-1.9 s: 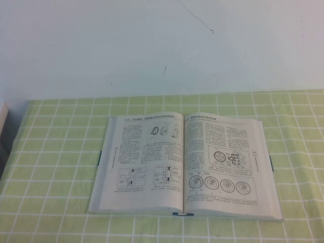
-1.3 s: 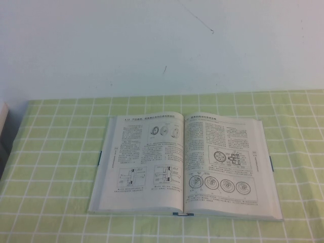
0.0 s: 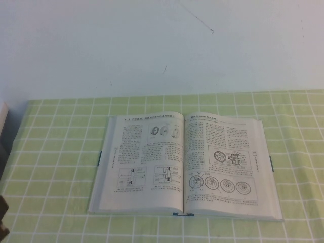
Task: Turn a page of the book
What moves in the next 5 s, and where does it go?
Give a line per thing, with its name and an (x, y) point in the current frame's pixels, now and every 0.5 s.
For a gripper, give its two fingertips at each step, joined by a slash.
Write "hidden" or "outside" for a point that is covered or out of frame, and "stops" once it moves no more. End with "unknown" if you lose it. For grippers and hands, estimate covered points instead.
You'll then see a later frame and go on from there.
robot's left gripper: (3, 199)/(3, 199) (46, 128)/(46, 128) (137, 141)/(137, 141) (153, 149)/(153, 149) (154, 158)/(154, 158) stops
robot's right gripper: outside outside (290, 135)/(290, 135) (272, 141)/(272, 141) (265, 148)/(266, 148) (252, 147)/(264, 145) (249, 152)/(261, 152) (245, 149)/(256, 150) (245, 149)/(255, 150) (261, 152)/(261, 152) (265, 155)/(265, 155)

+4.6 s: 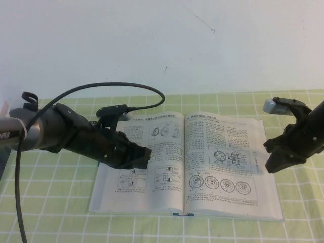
printed book page with diagrams: (225, 164) (225, 164) (224, 164) (221, 161) (220, 161) (218, 160) (215, 158) (212, 157) (207, 155) (201, 154) (197, 153)
robot's left gripper: (155, 158)/(155, 158) (155, 159)/(155, 159) (155, 159)/(155, 159) (155, 159)/(155, 159) (155, 159)/(155, 159) (156, 158)/(156, 158) (156, 158)/(156, 158) (165, 163)/(165, 163) (165, 163)/(165, 163) (164, 144)/(164, 144) (164, 132)/(164, 132)
robot's right gripper: (266, 155)/(266, 155) (259, 153)/(263, 153) (249, 154)/(262, 156) (243, 150)/(253, 153) (243, 150)/(253, 153) (242, 149)/(252, 152) (235, 149)/(243, 152) (230, 149)/(238, 153) (221, 148)/(228, 152) (215, 146)/(222, 150) (211, 145)/(217, 149)

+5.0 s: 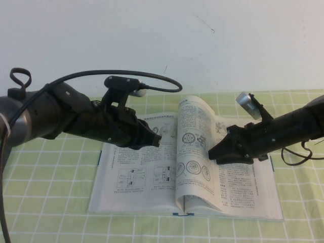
printed book page with diagrams: (197, 153) (196, 153) (195, 152) (195, 152) (194, 153) (192, 155) (192, 155) (193, 155) (200, 154) (207, 154) (210, 154)
robot's left gripper: (164, 132)/(164, 132) (165, 132)/(165, 132) (165, 133)/(165, 133) (170, 133)/(170, 133) (185, 134)/(185, 134) (215, 148)/(215, 148) (244, 201)/(244, 202) (243, 211)/(243, 211) stops
robot's right gripper: (211, 145)/(217, 149) (209, 144)/(215, 148) (208, 142)/(214, 145) (207, 141)/(213, 145) (205, 139)/(210, 143) (198, 143)/(202, 144) (198, 144)/(202, 146) (199, 147)/(203, 148) (203, 151)/(206, 152) (228, 141)/(228, 141) (241, 142)/(241, 143)

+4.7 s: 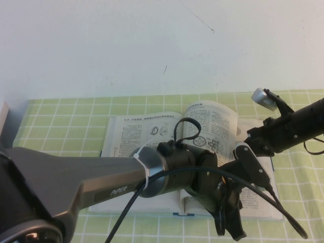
open hardcover book: (185, 166) (185, 166) (185, 166) (184, 166) (182, 166) (182, 166) (184, 166) (192, 169) stops
printed book page with diagrams: (210, 153) (210, 154) (210, 154) (204, 145) (142, 155) (144, 160) (144, 160) (151, 166) stops
robot's left gripper: (241, 211)/(241, 211) (241, 211)/(241, 211) (240, 211)/(240, 211) (227, 196)/(227, 196) (181, 158)/(181, 158) (190, 160)/(190, 160) (200, 182)/(200, 182) (210, 187)/(210, 187) (203, 108)/(203, 108) (118, 109)/(118, 109) (42, 185)/(42, 185)
robot's right gripper: (235, 144)/(236, 144) (243, 140)/(243, 140) (242, 142)/(242, 142) (241, 143)/(241, 143) (240, 145)/(240, 145) (254, 141)/(254, 141) (267, 118)/(267, 118) (269, 114)/(269, 114) (294, 73)/(295, 73) outside outside

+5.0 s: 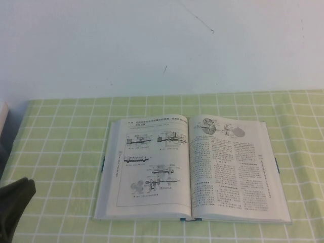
robot's left gripper: (42, 185)/(42, 185) (44, 211)/(44, 211) (44, 215)/(44, 215) (44, 215)/(44, 215) (44, 215)/(44, 215) (44, 215)/(44, 215) (44, 215)/(44, 215) (44, 215)/(44, 215) (43, 240)/(43, 240) outside outside

